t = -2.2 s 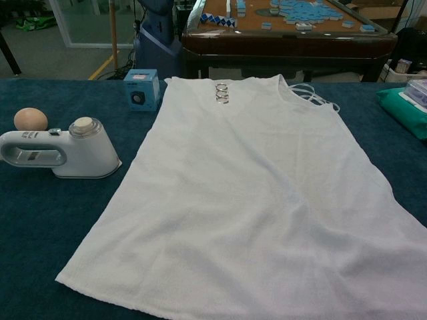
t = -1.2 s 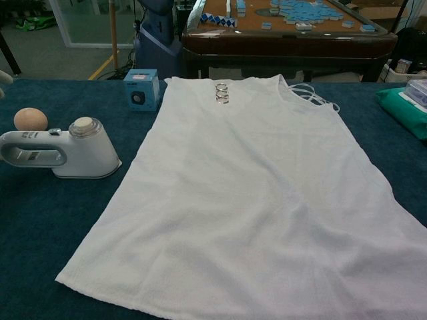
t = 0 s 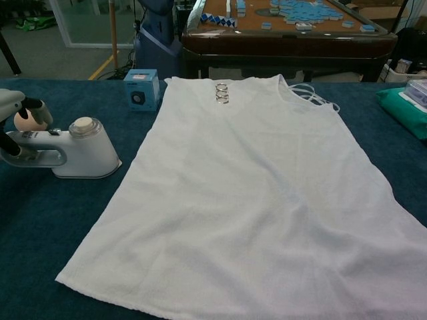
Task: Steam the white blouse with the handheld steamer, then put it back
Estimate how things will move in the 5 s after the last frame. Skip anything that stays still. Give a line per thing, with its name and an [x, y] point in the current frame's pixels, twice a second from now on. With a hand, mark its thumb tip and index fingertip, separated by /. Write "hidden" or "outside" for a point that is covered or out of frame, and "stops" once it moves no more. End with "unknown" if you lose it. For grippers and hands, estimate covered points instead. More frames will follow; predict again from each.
white handheld steamer: [67, 150] [67, 145] [71, 145] [73, 145] [69, 147] [69, 139] [71, 125] [109, 117] [145, 133] [169, 151] [171, 158]
left robot hand: [37, 155]/[51, 123] [43, 144]/[53, 121] [58, 151]/[69, 125] [63, 151]/[69, 128] [61, 151]/[64, 131] [60, 144]/[65, 123] [59, 131]/[66, 108] [96, 122]/[103, 95] [131, 134]/[142, 108] [154, 146]/[160, 122] [157, 153]/[161, 130]
right robot hand: outside outside outside outside outside outside outside [408, 188]/[336, 170] [346, 229]/[292, 201] [309, 239]/[261, 213] [308, 247]/[261, 222]

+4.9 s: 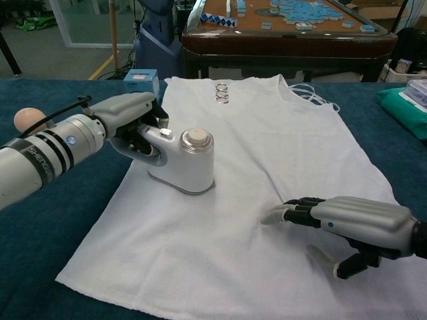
white handheld steamer: [172, 157] [179, 161] [193, 163] [188, 154] [176, 149] [187, 164] [163, 161] [124, 149] [89, 129] [53, 136] [41, 149]
left robot hand: [159, 153]/[163, 129] [166, 157]/[170, 134] [180, 160]/[184, 137] [176, 152]/[179, 131] [164, 148]/[167, 128] [174, 162]/[178, 140] [151, 159]/[155, 137] [114, 151]/[117, 131] [78, 131]/[80, 109] [42, 139]/[46, 117] [31, 154]/[36, 129]
right robot hand: [308, 247]/[261, 221] [308, 247]/[261, 222] [309, 248]/[261, 222] [309, 251]/[261, 224] [308, 253]/[259, 227] [309, 257]/[259, 231] [309, 257]/[259, 231] [306, 258]/[257, 232] [309, 228]/[262, 181] [355, 150]/[317, 74] [399, 113]/[364, 29]

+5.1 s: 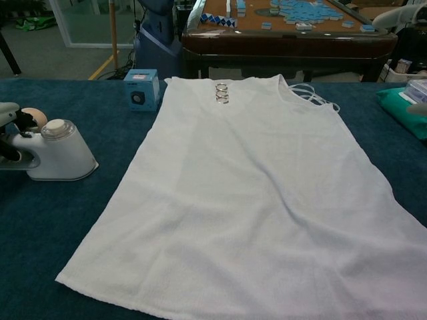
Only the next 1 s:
left robot hand: [29, 157]/[35, 131] [15, 164]/[33, 108] outside
right robot hand: [407, 109]/[373, 24] [424, 112]/[392, 29] outside

